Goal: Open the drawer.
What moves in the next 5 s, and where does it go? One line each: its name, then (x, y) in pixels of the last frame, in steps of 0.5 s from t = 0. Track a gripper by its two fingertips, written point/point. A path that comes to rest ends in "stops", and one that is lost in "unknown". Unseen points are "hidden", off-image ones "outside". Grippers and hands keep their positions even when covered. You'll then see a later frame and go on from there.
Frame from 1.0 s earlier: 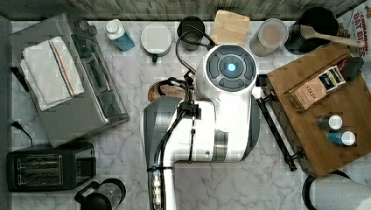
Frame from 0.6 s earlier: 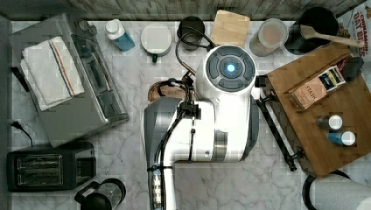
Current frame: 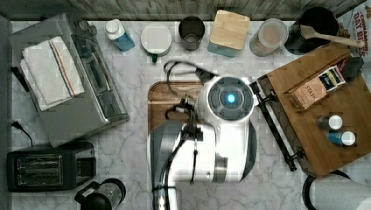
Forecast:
gripper: (222, 118)/(194, 109) (233, 118)/(205, 123) (271, 120)/(244, 128) (284, 131)/(258, 138) (275, 123)/(252, 135) (276, 123)/(254, 136) (286, 126)/(263, 137) (284, 120)/(261, 131) (286, 122)/(262, 131) (284, 129)/(261, 137) (279, 131)/(258, 141)

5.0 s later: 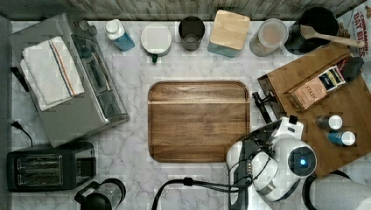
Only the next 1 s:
wooden drawer with black handle: (315, 112) (306, 116) (291, 124)
gripper: (279, 131)/(258, 141) (272, 133)/(250, 142) (254, 140)/(232, 147)

